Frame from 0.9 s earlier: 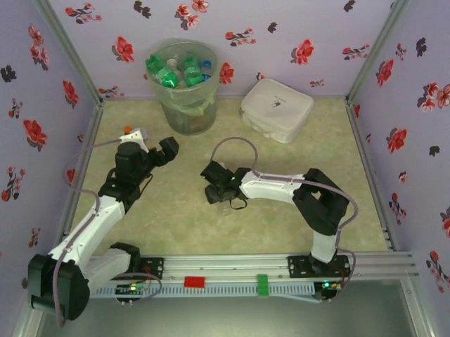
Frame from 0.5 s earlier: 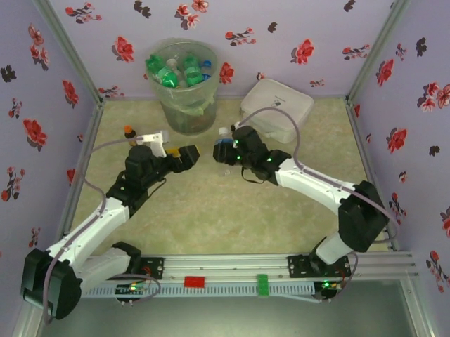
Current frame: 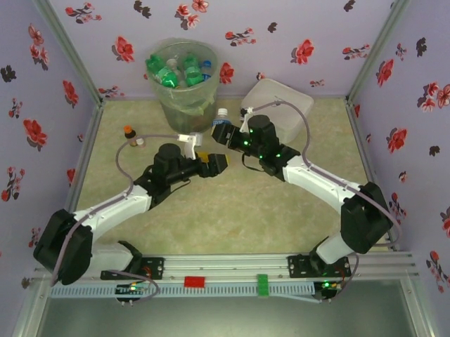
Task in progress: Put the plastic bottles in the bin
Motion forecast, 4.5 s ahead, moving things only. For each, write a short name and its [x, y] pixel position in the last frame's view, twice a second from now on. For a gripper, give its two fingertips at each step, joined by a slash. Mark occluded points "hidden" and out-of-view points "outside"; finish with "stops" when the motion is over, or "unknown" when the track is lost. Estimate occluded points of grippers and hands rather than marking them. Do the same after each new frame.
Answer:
clear bottle with blue label: [221, 132] [219, 133] [213, 109] [207, 85] [201, 61] [201, 66] stops
robot's left gripper: [212, 154]/[228, 154] [221, 149]/[231, 150] [212, 121]/[222, 121] [195, 64]/[207, 62] [197, 76]/[210, 74] [184, 79]/[208, 75] [175, 71]/[201, 67] [140, 111]/[169, 110] [116, 157]/[142, 151] [116, 160]/[140, 154]
robot's right gripper: [214, 126]/[223, 130] [213, 126]/[223, 132] [237, 116]/[255, 124] [259, 134]/[283, 139] [266, 146]/[291, 151] [263, 146]/[288, 150] [265, 143]/[291, 147] [299, 155]/[324, 158] [312, 152]/[336, 159] [312, 151]/[336, 158]

